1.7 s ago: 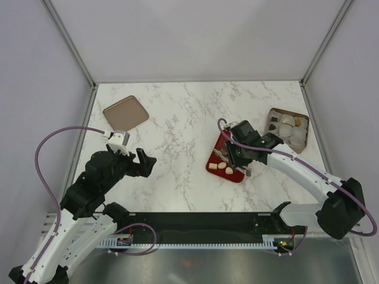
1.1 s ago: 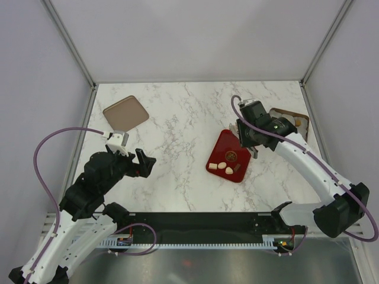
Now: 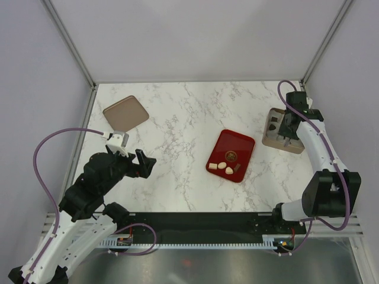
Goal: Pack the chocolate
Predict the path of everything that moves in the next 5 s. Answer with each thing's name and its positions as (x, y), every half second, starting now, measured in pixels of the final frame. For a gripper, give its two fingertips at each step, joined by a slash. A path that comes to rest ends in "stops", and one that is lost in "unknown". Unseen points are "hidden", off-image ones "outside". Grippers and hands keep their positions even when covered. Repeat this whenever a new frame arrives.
metal tongs: (287, 133) (286, 132) (286, 132) (258, 135) (231, 155) (227, 169) (231, 173) (231, 174) (230, 174) (230, 173) (231, 170)
robot's right gripper: (284, 136)/(290, 138) (282, 135)/(289, 138) (280, 135)/(289, 138) (252, 129)/(262, 130) (223, 161)/(231, 158) (223, 176)/(230, 171) (229, 176)/(237, 171) (229, 178)/(236, 173) (227, 178)/(235, 173) (226, 175)/(234, 170) (228, 173)/(235, 169)

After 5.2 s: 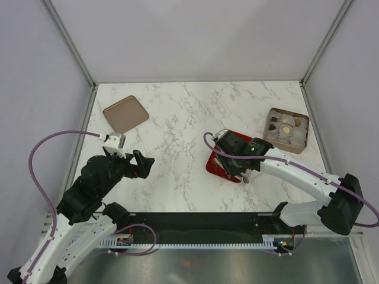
metal tongs: (231, 170) (231, 170) (240, 154) (267, 136) (291, 135) (296, 137) (298, 135) (298, 133) (284, 132) (257, 132) (241, 157)
rectangular white chocolate: (216, 160) (216, 160) (226, 141) (249, 123) hidden hidden hidden hidden hidden hidden (298, 135)
robot's right gripper: (228, 173)/(235, 169) (229, 172)/(234, 169) (232, 157)/(238, 155) (262, 136)/(268, 136) (292, 136)/(298, 137) (297, 142)/(302, 144) (294, 141)/(300, 143) (294, 137)/(300, 139) (295, 132)/(303, 135) (251, 135)/(260, 135) (238, 160)/(248, 158)

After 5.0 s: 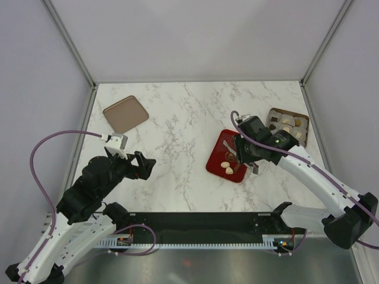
metal tongs: (241, 157) (249, 169) (249, 177) (248, 179) (248, 179) (259, 163) (270, 148) (281, 139) (280, 142) (277, 144) (278, 145)
robot's right gripper: (237, 159)/(247, 157) (246, 170)/(256, 169) (245, 181)/(255, 180) (243, 180)/(252, 179) (245, 180)/(250, 180) (244, 166)/(249, 166) (257, 147)/(262, 147) (279, 138)/(284, 140) (277, 144)/(281, 145) (273, 145)/(277, 147) (273, 146)/(279, 148)

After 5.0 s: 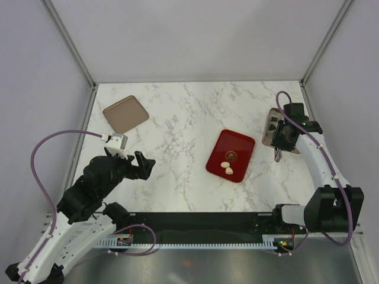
metal tongs: (278, 145) (278, 143) (270, 139) (242, 161) (239, 175) (239, 176) (239, 177) (237, 174) (234, 172) (233, 171) (232, 167)
oval white chocolate: (225, 164) (225, 164) (225, 164) (225, 164) (225, 164) (225, 164) (224, 163) (222, 158) (221, 158) (220, 155) (219, 150)
robot's right gripper: (273, 146)/(279, 148) (273, 146)/(280, 148) (269, 136)/(276, 138) (237, 165)/(245, 164) (234, 176)/(243, 174) (234, 177)/(244, 174) (235, 179)/(243, 176) (234, 177)/(241, 175) (229, 173)/(238, 170) stops

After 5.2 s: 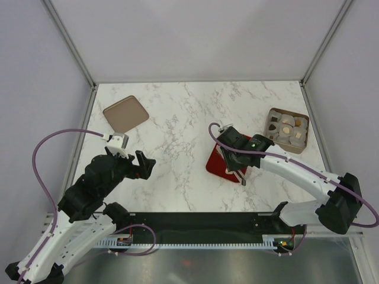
metal tongs: (232, 166) (254, 159) (279, 151) (288, 149) (287, 149) (284, 143) (269, 145) (253, 168) (245, 180) (244, 181) (242, 175)
oval white chocolate: (219, 148) hidden hidden hidden hidden hidden hidden (285, 140) stops
heart-shaped white chocolate: (229, 171) (229, 171) (229, 171) (229, 171) (229, 171) (229, 171) (229, 171) (229, 171) (229, 171) (230, 170) (228, 162)
robot's right gripper: (229, 167)/(235, 165) (256, 142)/(262, 142) (282, 145)/(288, 147) (284, 151)/(289, 153) (281, 151)/(289, 153) (282, 145)/(291, 148) (253, 147)/(261, 147) (241, 177)/(251, 175) (240, 183)/(249, 181) (240, 184)/(248, 181) (238, 177)/(245, 175)

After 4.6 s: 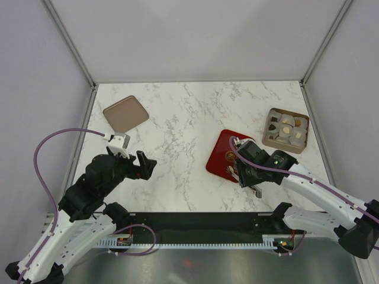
metal tongs: (244, 181) (241, 173) (243, 154) (285, 138) (292, 139) (291, 143) (292, 147) (292, 147) (284, 137) (243, 132) (194, 130)
heart-shaped white chocolate: (230, 170) (228, 160) (234, 141) hidden hidden hidden hidden hidden hidden hidden (294, 141)
robot's right gripper: (240, 183)/(248, 181) (237, 175)/(244, 173) (238, 156)/(245, 156) (279, 141)/(285, 142) (290, 141)/(296, 143) (288, 145)/(295, 147) (289, 149)/(296, 152) (289, 149)/(298, 152) (282, 137)/(291, 140) (225, 125)/(234, 126) (189, 129)/(198, 129)

